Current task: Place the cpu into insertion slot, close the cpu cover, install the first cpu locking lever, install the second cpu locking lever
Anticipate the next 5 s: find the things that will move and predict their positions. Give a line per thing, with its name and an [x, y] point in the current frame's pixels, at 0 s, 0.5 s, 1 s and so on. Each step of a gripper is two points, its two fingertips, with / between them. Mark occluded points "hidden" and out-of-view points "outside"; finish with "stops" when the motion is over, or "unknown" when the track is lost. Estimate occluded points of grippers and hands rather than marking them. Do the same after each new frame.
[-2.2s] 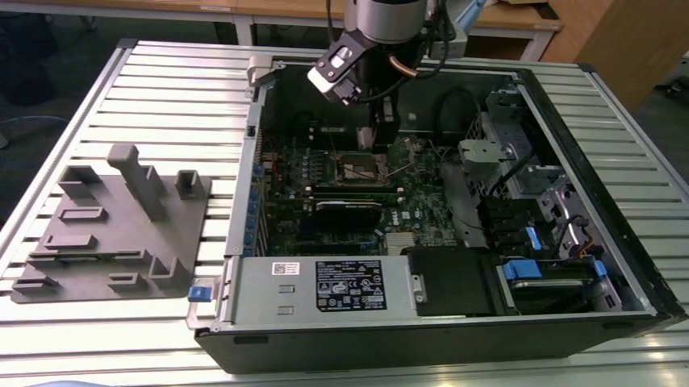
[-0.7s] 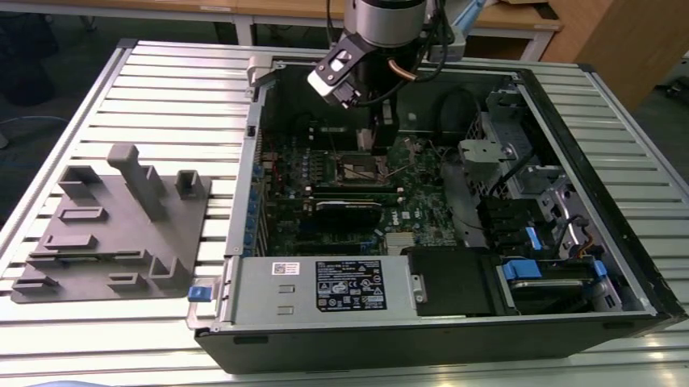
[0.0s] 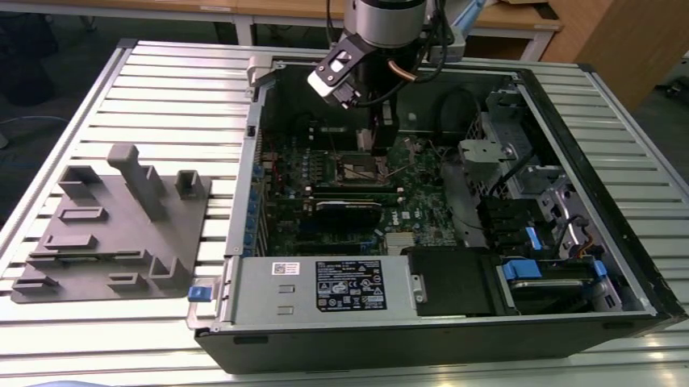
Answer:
silver cpu chip: [372, 141] [372, 142] [372, 143] [371, 144] [371, 147] [370, 149] [368, 152] [366, 155] stops
gripper: [379, 155]/[376, 134] [379, 156]/[376, 135] [379, 157]/[376, 136] [379, 158]/[376, 137] [378, 161]/[375, 140] [376, 163]/[374, 143] [372, 166]/[369, 145] [370, 169]/[368, 148] stops

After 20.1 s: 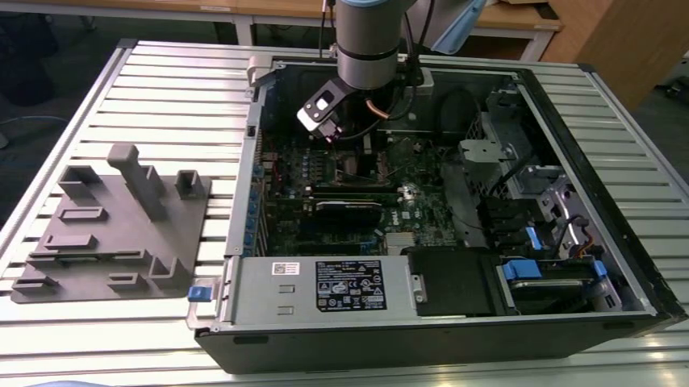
gripper: [363, 177]/[362, 155] [363, 173]/[362, 161] [363, 168]/[362, 166] [362, 167]/[362, 167] [362, 167]/[362, 167] [362, 168]/[362, 168] [362, 169]/[362, 168] [362, 169]/[362, 169] [362, 169]/[362, 169] [363, 167]/[363, 167] [363, 163]/[363, 162]

